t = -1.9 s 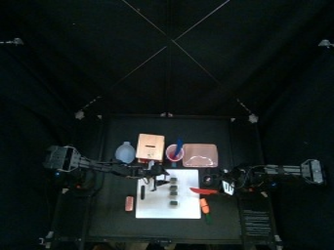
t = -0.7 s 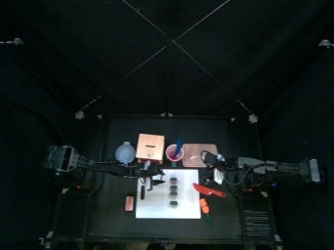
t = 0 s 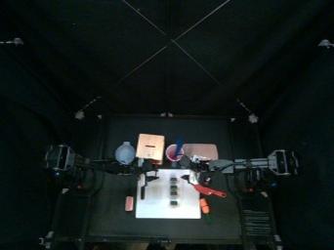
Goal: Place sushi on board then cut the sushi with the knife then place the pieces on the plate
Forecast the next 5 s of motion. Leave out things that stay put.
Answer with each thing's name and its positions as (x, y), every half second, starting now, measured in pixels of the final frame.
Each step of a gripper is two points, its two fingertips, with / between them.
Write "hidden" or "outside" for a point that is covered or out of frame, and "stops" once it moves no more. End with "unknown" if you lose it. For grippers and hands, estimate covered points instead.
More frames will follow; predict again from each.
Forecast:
dark green sushi piece: (174, 181) (174, 181) (174, 180) (177, 175) (184, 164) (190, 157) stops
right gripper: (181, 177)/(183, 170) (176, 182)/(177, 174) (173, 183)/(174, 177) (175, 177)/(176, 173) (181, 166)/(184, 162) (187, 159)/(190, 154) (187, 159)/(191, 153) (185, 165)/(189, 158) (178, 186)/(180, 178) (173, 191)/(175, 184) (172, 190)/(173, 185)

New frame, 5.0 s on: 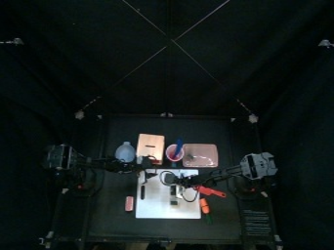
dark green sushi piece: (174, 188) (182, 177) (191, 166) (200, 154) (198, 156) (198, 158) (198, 158) hidden hidden (198, 158) (198, 158)
right gripper: (172, 190)/(173, 185) (181, 179)/(182, 174) (189, 168)/(191, 163) (197, 157)/(200, 152) (196, 158)/(199, 154) (195, 159)/(199, 153) (190, 161)/(194, 154) (181, 177)/(184, 170) (176, 189)/(178, 181) (173, 197)/(174, 190) (173, 195)/(174, 190)

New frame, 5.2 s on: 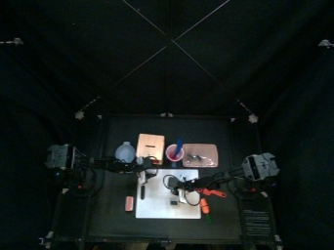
dark green sushi piece: (174, 193) (187, 176) (200, 160) (205, 154) hidden hidden (205, 154) stops
dark green sushi piece: (174, 204) (174, 204) (174, 204) (174, 204) (174, 204) (174, 204) (174, 204) (174, 203) (174, 203) (183, 183) (202, 159)
right gripper: (173, 195)/(174, 190) (185, 178)/(187, 174) (198, 162)/(201, 157) (202, 157)/(206, 152) (196, 161)/(200, 155) (187, 177)/(190, 170) (177, 197)/(179, 190) (173, 205)/(174, 199) (173, 205)/(173, 200) (181, 185)/(183, 180) (200, 162)/(203, 157)

